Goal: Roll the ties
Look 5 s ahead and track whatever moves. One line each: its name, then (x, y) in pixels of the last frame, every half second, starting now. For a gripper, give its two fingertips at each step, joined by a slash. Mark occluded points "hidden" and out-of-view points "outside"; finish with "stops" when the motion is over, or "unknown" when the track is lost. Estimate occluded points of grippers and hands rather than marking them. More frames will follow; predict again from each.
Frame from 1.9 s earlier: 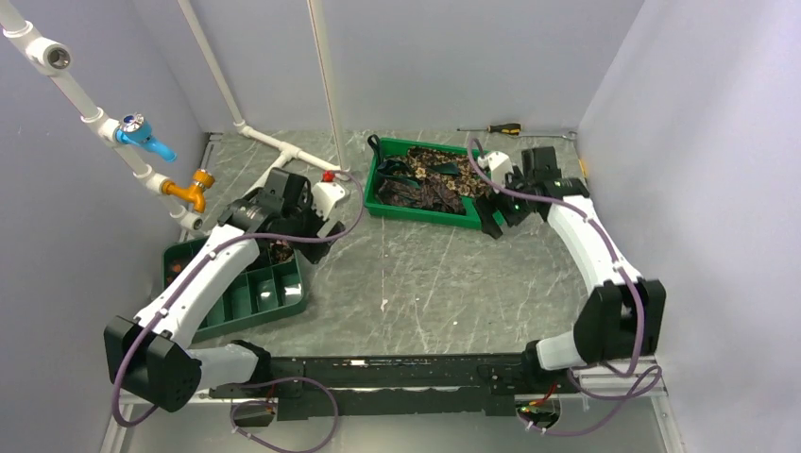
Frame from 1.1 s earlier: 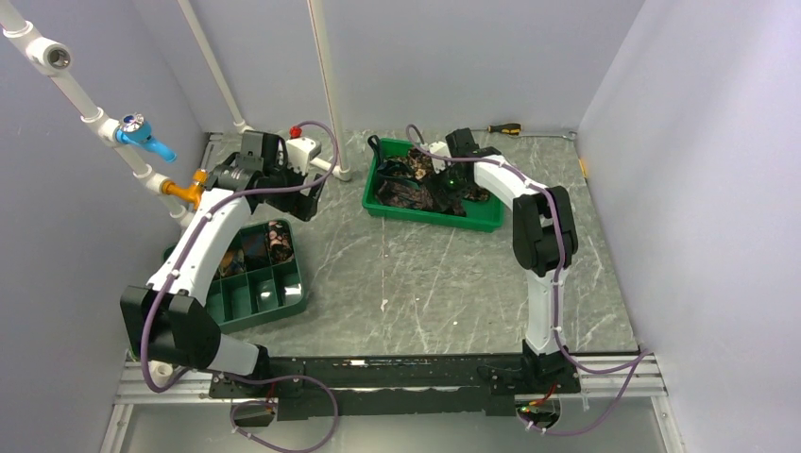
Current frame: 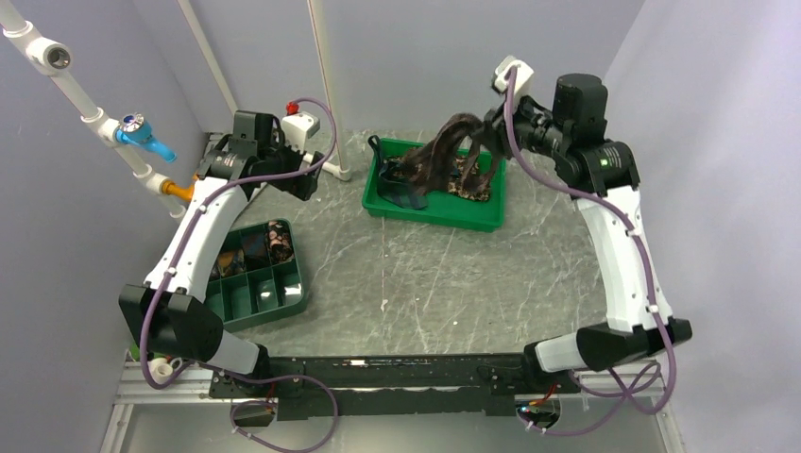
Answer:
dark brown patterned tie: (449, 150) (401, 265) (400, 267) (400, 267) (400, 267) (407, 255) (451, 181) (423, 271) (421, 279) stops
bright green bin: (434, 183) (434, 183) (434, 183) (432, 167) (436, 161) stops
black and tan floral tie: (447, 174) (444, 170) (444, 170) (436, 156) stops
robot's left gripper: (285, 169)/(316, 187) (295, 189)/(321, 211) (308, 212)/(329, 235) (347, 221)/(359, 251) (469, 237)/(468, 271) (486, 241)/(486, 241) (424, 105)/(424, 105) (337, 233)/(349, 257) (369, 252)/(370, 280) (369, 258)/(368, 287) (388, 278)/(382, 305)
robot's right gripper: (474, 134)/(483, 124) (472, 222)/(487, 207) (443, 237)/(453, 231) (439, 195)/(452, 188) (527, 205)/(553, 205) (537, 218)/(566, 219) (533, 214)/(559, 216) (528, 228)/(552, 225) (473, 274)/(484, 256) (477, 311)/(480, 295) (487, 281)/(487, 281)

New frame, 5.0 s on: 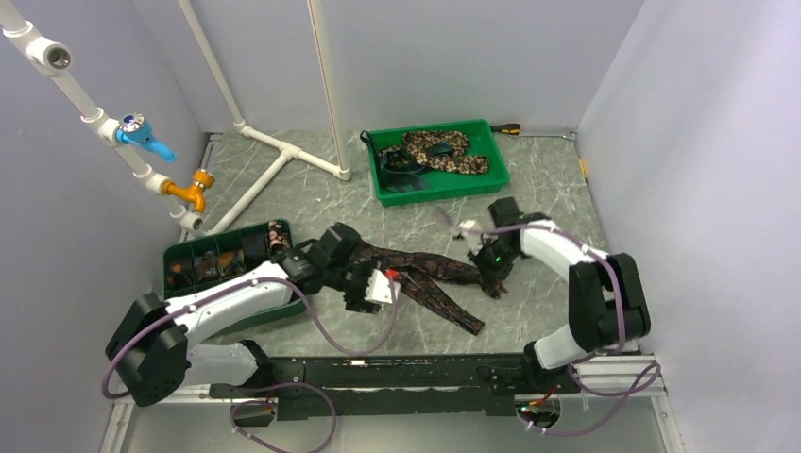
dark brown patterned tie: (425, 278) (422, 269) (423, 252) (438, 219) (440, 260) (441, 262) (452, 270) (456, 275) (456, 275) (456, 275) (447, 286)
robot's left gripper: (387, 277)/(381, 305) (469, 284)/(457, 309) (455, 311)/(455, 311) (358, 207)/(358, 208) (339, 233)/(340, 269) (388, 279)/(383, 307) (370, 290)/(370, 290) (331, 249)/(329, 264) (348, 222)/(353, 241) (364, 235)/(364, 235) (321, 278)/(321, 278)
robot's right gripper: (486, 282)/(486, 282) (490, 251)/(490, 251) (502, 229)/(502, 229) (548, 193)/(548, 193) (531, 256)/(558, 258) (494, 257)/(514, 248) (515, 266)/(517, 265) (536, 301)/(536, 301) (537, 301)/(538, 301) (543, 304)/(543, 304) (550, 305)/(551, 305)

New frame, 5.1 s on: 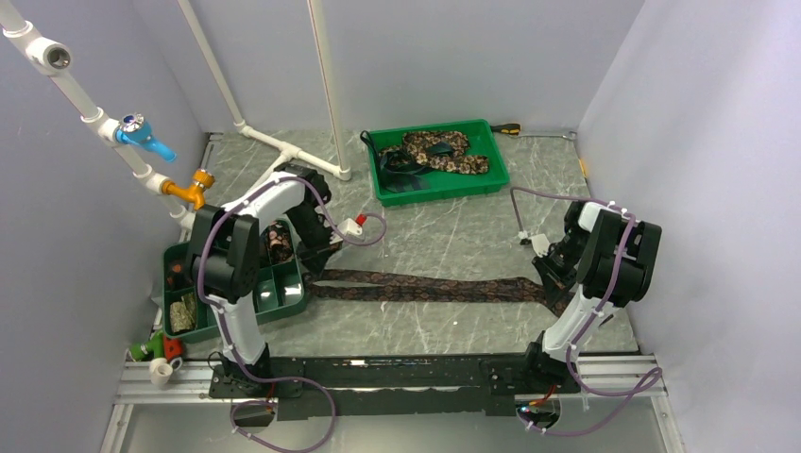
dark brown patterned tie: (444, 289) (450, 290) (452, 289) (465, 283) (463, 283) (463, 283) (463, 282) (463, 282) (463, 282) (466, 281) (476, 281)
robot's left gripper: (320, 278)/(320, 278) (343, 269)/(339, 296) (360, 280)/(358, 302) (351, 244)/(352, 268) (346, 193)/(365, 226) (349, 205)/(368, 234) (344, 202)/(364, 231) (350, 232)/(357, 265) (354, 243)/(357, 274) (356, 239)/(360, 270) (354, 237)/(361, 266)
robot's right gripper: (550, 305)/(551, 305) (553, 305)/(554, 305) (560, 298)/(568, 292) (564, 265)/(572, 260) (551, 306)/(565, 296) (559, 327)/(559, 326) (571, 285)/(572, 284) (555, 301)/(565, 294) (565, 296)/(584, 289) (578, 306)/(581, 306) (600, 267)/(601, 266)

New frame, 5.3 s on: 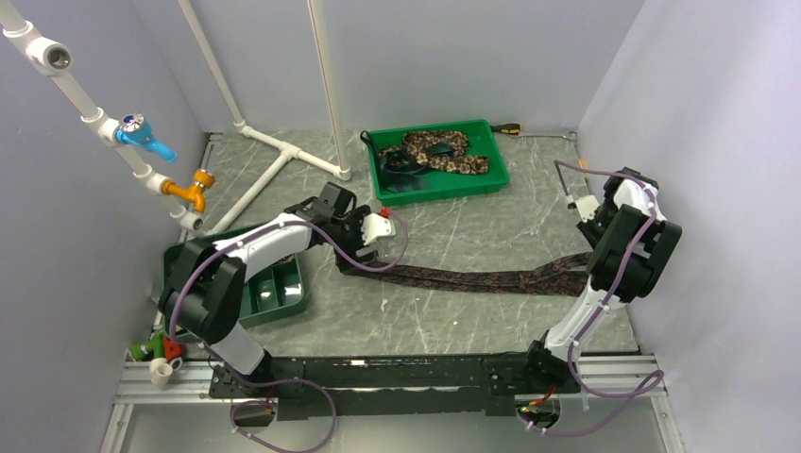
dark brown patterned tie: (482, 280) (477, 279) (464, 274) (458, 272) (458, 272) (458, 272) (458, 272) (470, 272) (492, 273) (481, 279) (472, 282)
robot's left gripper: (360, 237)/(365, 267) (356, 260)/(356, 265) (335, 264)/(335, 264) (326, 256)/(326, 263) (349, 256)/(349, 264) (326, 268)/(326, 268) (331, 248)/(329, 272) (335, 223)/(339, 255) (336, 213)/(345, 244) (353, 208)/(364, 240) (398, 284)/(400, 315)
robot's right gripper: (602, 265)/(604, 264) (586, 278)/(596, 273) (574, 285)/(597, 276) (583, 295)/(598, 290) (587, 294)/(596, 291) (593, 294)/(593, 293) (573, 274)/(601, 270) (554, 287)/(576, 288) (589, 269)/(589, 269) (568, 254)/(568, 254) (527, 275)/(527, 275)

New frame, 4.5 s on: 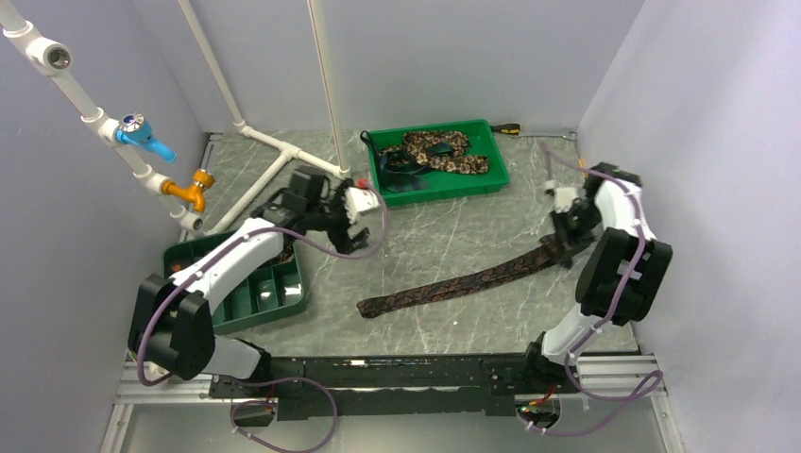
dark brown patterned tie: (478, 280) (472, 282) (473, 277) (478, 267) (478, 264) (476, 264) (474, 261) (473, 256) (477, 255) (483, 255) (491, 259)
robot's left gripper: (359, 213)/(369, 245) (400, 284)/(401, 315) (396, 256)/(397, 265) (387, 245)/(391, 275) (360, 189)/(377, 223) (367, 235)/(379, 260) (375, 240)/(384, 256) (369, 261)/(374, 270) (380, 245)/(384, 273) (381, 250)/(379, 275) (402, 243)/(403, 271)
robot's right gripper: (558, 260)/(559, 260) (527, 275)/(527, 275) (538, 273)/(538, 273) (542, 254)/(561, 257) (517, 228)/(538, 207) (497, 278)/(500, 251) (496, 274)/(497, 254) (498, 255)/(498, 243) (496, 263)/(495, 248) (505, 260)/(505, 254) (537, 270)/(537, 253)

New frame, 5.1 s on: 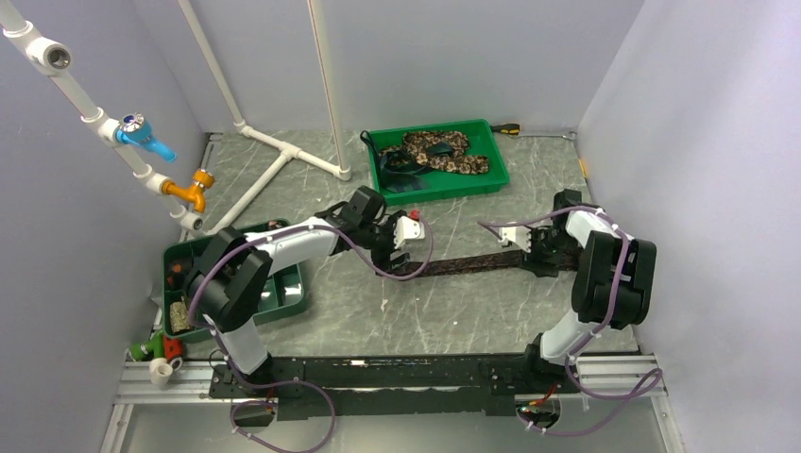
dark brown patterned tie: (493, 260) (503, 259) (503, 259) (503, 259) (503, 259) (504, 259) (509, 260) (513, 259) (503, 257) stops
robot's left gripper: (404, 244)/(405, 272) (406, 231)/(414, 258) (426, 264)/(437, 267) (412, 280)/(422, 270) (396, 248)/(408, 254) (376, 282)/(386, 279) (389, 275)/(393, 273) (409, 255)/(409, 255) (408, 255)/(408, 255) (422, 259)/(422, 258) (422, 265)/(424, 264)
robot's right gripper: (537, 276)/(537, 254) (510, 210)/(531, 188) (477, 219)/(492, 222) (474, 219)/(490, 223) (461, 229)/(471, 232) (428, 258)/(428, 258) (420, 269)/(420, 269) (413, 270)/(413, 270) (408, 264)/(409, 264) (433, 251)/(441, 253) (429, 257)/(437, 260)

